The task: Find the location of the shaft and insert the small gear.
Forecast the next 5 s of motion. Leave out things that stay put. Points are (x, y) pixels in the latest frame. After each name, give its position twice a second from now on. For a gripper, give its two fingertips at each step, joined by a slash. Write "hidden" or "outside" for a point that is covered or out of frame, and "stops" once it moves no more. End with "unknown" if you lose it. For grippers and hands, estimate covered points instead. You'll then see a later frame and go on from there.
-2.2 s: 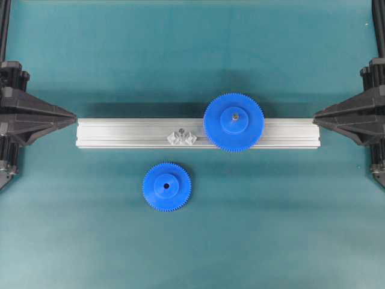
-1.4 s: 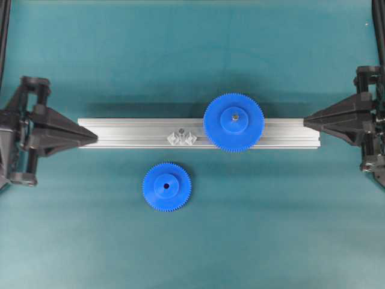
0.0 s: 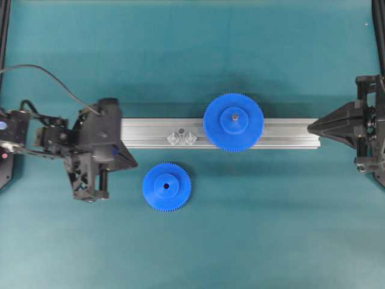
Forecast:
robot's left gripper: (132, 163)/(131, 166) (142, 170)/(142, 172) (151, 177)/(151, 180) (161, 182)/(160, 185) (166, 183)/(166, 186) (165, 182)/(165, 186) (168, 165)/(164, 205) (172, 167)/(168, 206) (170, 169)/(166, 207) (169, 169)/(166, 206) (164, 173)/(161, 200)

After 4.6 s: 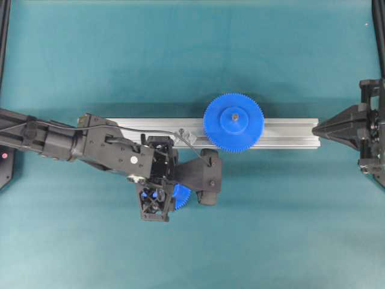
small blue gear: (167, 187) (166, 187) (169, 186) (176, 185) (181, 177) (187, 160) (186, 141) (186, 132) (187, 133) (186, 133) (182, 136)
robot's left gripper: (167, 171)/(164, 203) (164, 173)/(161, 200) (171, 173)/(169, 200) (176, 168)/(173, 196) (180, 159)/(177, 189) (188, 139)/(185, 170) (185, 116)/(182, 146) (187, 111)/(184, 142) (188, 113)/(185, 143) (188, 115)/(185, 144) (183, 120)/(181, 148)

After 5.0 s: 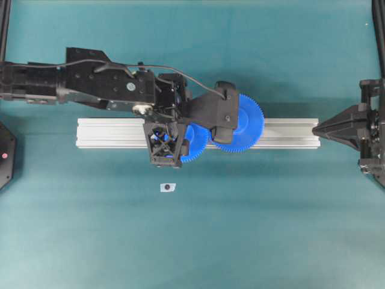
robot's left gripper: (183, 120)/(181, 148) (182, 117)/(181, 144) (180, 110)/(179, 137) (181, 112)/(180, 139) (181, 113)/(181, 140) (181, 107)/(182, 143) (184, 105)/(184, 142) (183, 106)/(184, 143) (184, 109)/(183, 146) (188, 104)/(188, 142) (182, 103)/(182, 142)

